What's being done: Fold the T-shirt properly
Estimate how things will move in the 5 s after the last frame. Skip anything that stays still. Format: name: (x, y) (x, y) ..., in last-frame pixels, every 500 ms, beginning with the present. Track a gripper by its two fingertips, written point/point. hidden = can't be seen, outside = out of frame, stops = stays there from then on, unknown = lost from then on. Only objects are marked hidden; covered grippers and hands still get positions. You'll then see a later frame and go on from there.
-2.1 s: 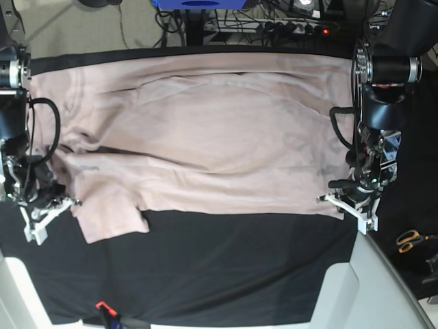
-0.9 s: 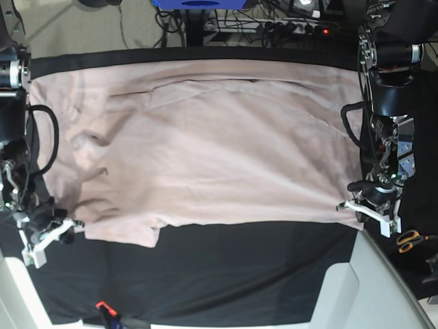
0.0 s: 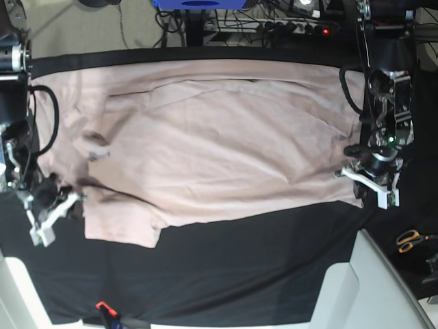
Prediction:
pale pink T-shirt: (194, 143) (193, 135) (192, 128) (192, 122) (191, 117) (193, 113) stops
robot's left gripper: (360, 196)/(359, 196) (373, 179)/(372, 180) (373, 179)/(372, 180) (370, 164)/(369, 164) (367, 149)/(366, 149) (379, 143)/(378, 143) (375, 134)/(374, 134) (371, 123)/(370, 124) stops
robot's right gripper: (79, 219)/(79, 219) (68, 205)/(67, 205) (61, 197)/(60, 197) (52, 185)/(51, 185) (51, 172)/(50, 172) (46, 174)/(46, 174) (49, 156)/(48, 156) (49, 151)/(48, 151) (19, 165)/(4, 153) (87, 190)/(69, 188) (100, 189)/(82, 188)

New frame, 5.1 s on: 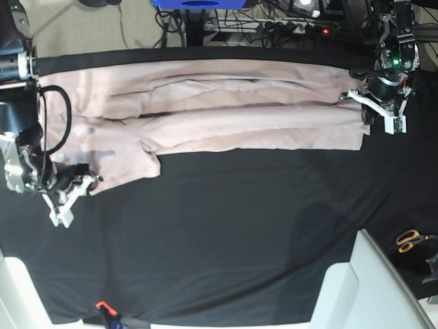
robot's left gripper: (368, 123)/(367, 123) (367, 123)/(366, 123) (367, 123)/(366, 123) (367, 123)/(366, 123) (367, 122)/(366, 122) (367, 122)/(366, 122) (407, 120)/(389, 125) (344, 142)/(344, 142) (342, 126)/(342, 126) (367, 131)/(367, 131) (404, 124)/(403, 124)
robot's right gripper: (96, 188)/(86, 187) (89, 189)/(88, 189) (60, 158)/(60, 158) (62, 119)/(61, 119) (61, 130)/(60, 130) (63, 128)/(54, 127) (57, 140)/(38, 132) (58, 166)/(57, 165) (49, 165)/(48, 165) (40, 172)/(39, 172) (24, 177)/(24, 177)

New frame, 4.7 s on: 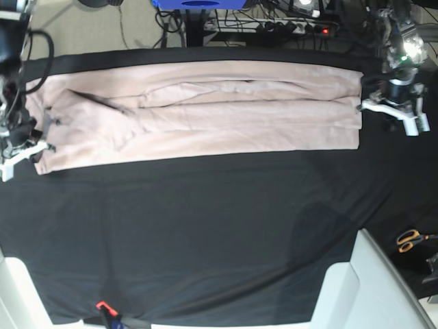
pale pink T-shirt: (190, 112) (190, 112) (190, 112) (190, 112) (190, 112) (189, 111) (180, 112) (162, 113) (152, 113) (149, 113) (147, 113)
robot's left gripper: (389, 132)/(389, 132) (414, 115)/(403, 117) (391, 103)/(367, 113) (369, 114)/(343, 122) (353, 117)/(337, 121) (342, 115)/(340, 116) (335, 130)/(332, 131) (262, 122)/(259, 122) (206, 129)/(203, 128) (190, 126)/(187, 125) (190, 130)/(182, 128)
robot's right gripper: (38, 167)/(38, 167) (29, 148)/(29, 148) (31, 125)/(31, 125) stops

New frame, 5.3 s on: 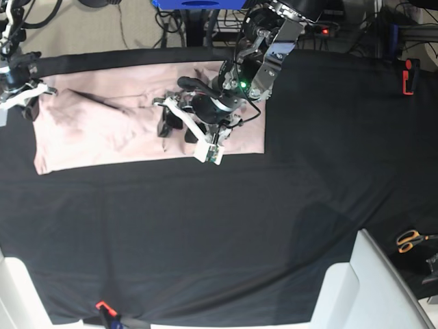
robot's left gripper: (185, 139)/(161, 134) (187, 184)/(152, 174) (347, 121)/(346, 121) (403, 101)/(402, 101) (394, 87)/(393, 87) (394, 87)/(393, 87) (394, 87)/(393, 87) (394, 87)/(393, 87) (389, 85)/(388, 85) stops
robot's right gripper: (32, 122)/(32, 122) (42, 122)/(42, 122) (154, 79)/(148, 81) (188, 73)/(163, 76) (190, 82)/(165, 84) (172, 81)/(171, 81) (165, 83)/(164, 83) (163, 91)/(144, 90) (196, 125)/(194, 126) (189, 134)/(189, 135) (174, 154)/(173, 154)

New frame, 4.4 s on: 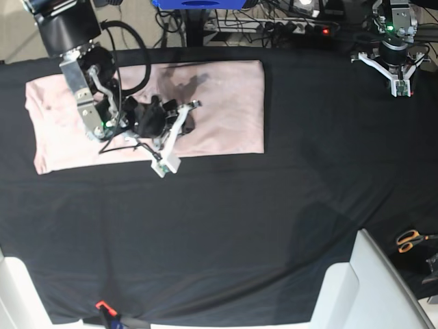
pale pink T-shirt: (146, 113) (146, 113) (146, 113) (146, 113) (146, 113) (146, 113) (147, 113) (148, 113) (159, 114) (176, 112) (192, 111)
robot's left gripper: (389, 86)/(389, 86) (387, 85)/(387, 85) (386, 84)/(386, 84) (377, 80)/(376, 80) (379, 80)/(378, 80) (379, 80)/(378, 81) (377, 81)/(377, 81) (377, 80)/(377, 80) (377, 80)/(377, 80) (377, 82)/(377, 82) (377, 85)/(377, 85)
robot's right gripper: (192, 132)/(191, 132) (177, 150)/(176, 150) (113, 184)/(112, 185) (24, 158)/(3, 151) (37, 142)/(19, 128) (60, 130)/(41, 119) (60, 128)/(49, 122) (54, 135)/(53, 135) (84, 134)/(82, 135) (139, 129)/(137, 130) (197, 120)/(194, 121)

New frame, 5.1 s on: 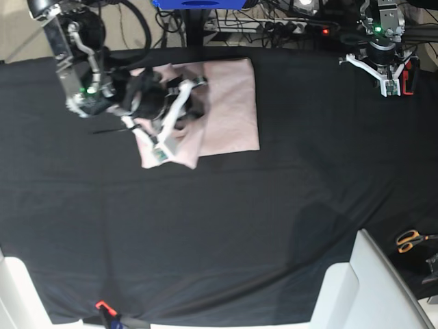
robot's left gripper: (377, 85)/(377, 85) (377, 84)/(377, 84) (377, 84)/(377, 85) (377, 85)/(377, 85) (377, 85)/(377, 85) (378, 86)/(377, 86) (378, 86)/(377, 86) (378, 86)/(378, 86) (378, 86)/(378, 86) (376, 96)/(375, 96) (351, 105)/(350, 105)
robot's right gripper: (202, 117)/(199, 118) (210, 116)/(208, 117) (214, 112)/(211, 113) (223, 115)/(207, 120) (240, 108)/(224, 116) (236, 131)/(223, 143) (166, 134)/(166, 134) (207, 130)/(207, 130) (235, 127)/(234, 127) (191, 99)/(190, 99) (203, 89)/(203, 89)

